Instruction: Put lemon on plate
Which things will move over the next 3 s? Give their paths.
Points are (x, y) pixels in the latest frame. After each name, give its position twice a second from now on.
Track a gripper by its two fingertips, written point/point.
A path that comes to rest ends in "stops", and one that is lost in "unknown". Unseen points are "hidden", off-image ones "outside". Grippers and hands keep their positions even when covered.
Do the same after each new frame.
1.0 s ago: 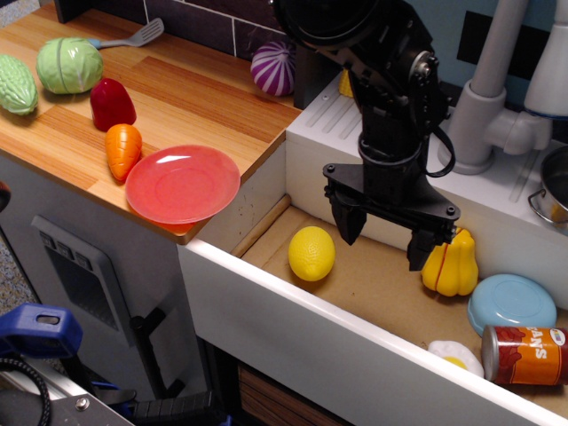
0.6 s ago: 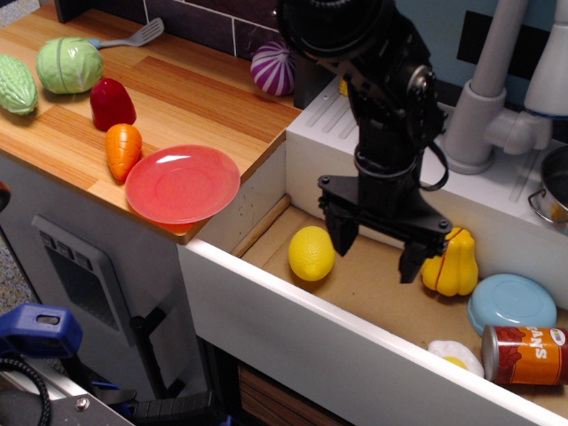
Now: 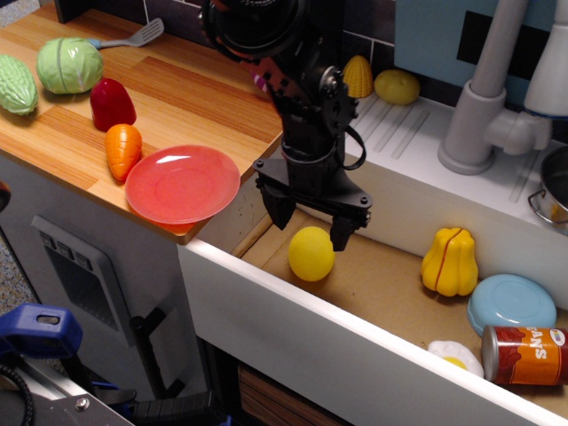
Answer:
yellow lemon: (311, 254) (309, 251) (304, 246) (306, 216) (306, 170) (200, 137) (190, 154)
black robot gripper: (282, 230)/(337, 251) (281, 241)/(331, 258) (279, 257)/(325, 271) (276, 224)/(327, 242) (270, 172)/(329, 199) (172, 140)/(220, 170) (166, 159)/(209, 185)

